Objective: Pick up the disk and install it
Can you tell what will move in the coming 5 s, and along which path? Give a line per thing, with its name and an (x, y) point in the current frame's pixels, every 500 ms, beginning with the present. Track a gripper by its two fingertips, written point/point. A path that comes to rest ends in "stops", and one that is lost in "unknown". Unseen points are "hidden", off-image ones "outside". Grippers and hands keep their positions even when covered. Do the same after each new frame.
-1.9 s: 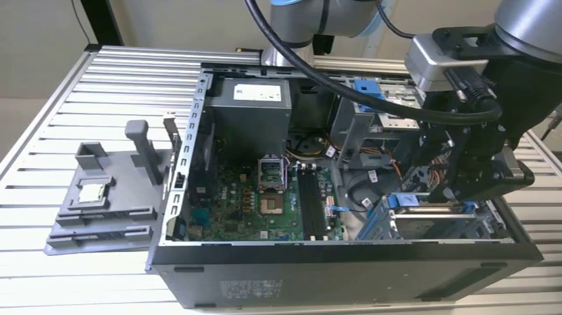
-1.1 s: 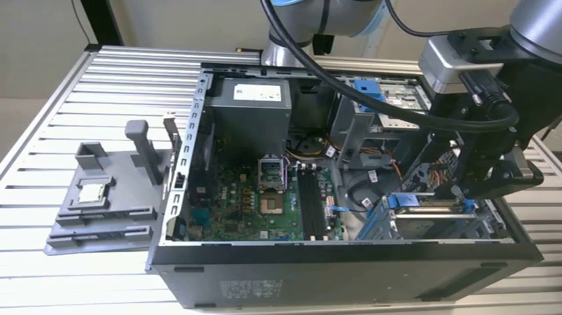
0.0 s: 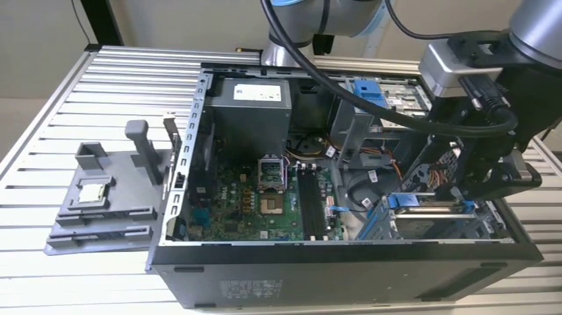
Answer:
gripper: (431, 146)/(461, 203) (430, 145)/(459, 203) (434, 146)/(462, 204) (435, 147)/(463, 204) (435, 148)/(463, 205) (436, 150)/(462, 206) (438, 151)/(460, 208) stops

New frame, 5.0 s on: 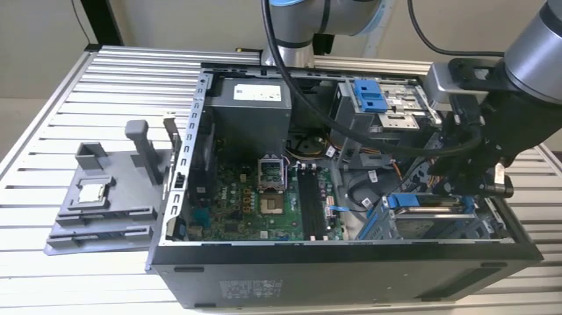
gripper: (441, 151)/(456, 205) (441, 151)/(454, 204) (441, 151)/(454, 205) (441, 153)/(453, 206) (441, 169)/(447, 195) (441, 183)/(441, 183) (442, 183)/(442, 183) (442, 183)/(442, 183) (442, 183)/(442, 183) (442, 181)/(442, 181) (444, 176)/(444, 176)

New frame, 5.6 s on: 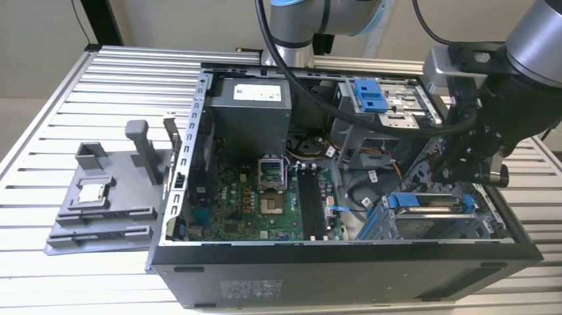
gripper: (444, 174)/(444, 174) (444, 174)/(444, 174) (444, 174)/(444, 174) (444, 174)/(444, 174) (445, 177)/(445, 177) (445, 177)/(445, 177) (445, 177)/(445, 177) (446, 178)/(446, 178) (445, 147)/(457, 202) stops

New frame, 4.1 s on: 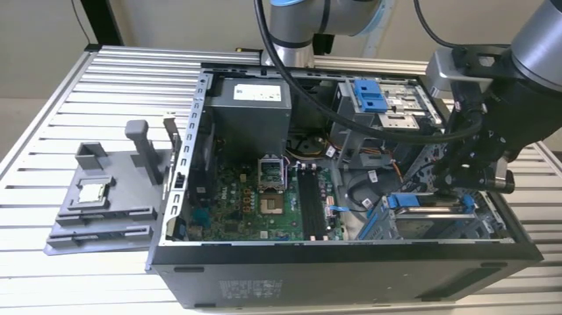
gripper: (445, 147)/(457, 202) (445, 147)/(458, 203) (447, 151)/(458, 207) (447, 154)/(457, 210) (446, 156)/(456, 212) (445, 158)/(455, 213) (445, 189)/(445, 189) (445, 189)/(445, 189) (447, 185)/(447, 185) (451, 180)/(451, 180) (450, 180)/(450, 180)

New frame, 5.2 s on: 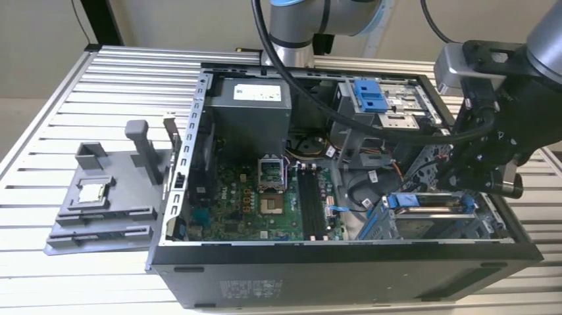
gripper: (450, 181)/(450, 181) (450, 183)/(450, 183) (450, 185)/(450, 185) (449, 188)/(449, 188) (449, 188)/(449, 188) (451, 193)/(451, 193) (452, 193)/(452, 193) (451, 193)/(451, 193) (453, 195)/(453, 195) (448, 185)/(448, 185) (449, 186)/(449, 186)

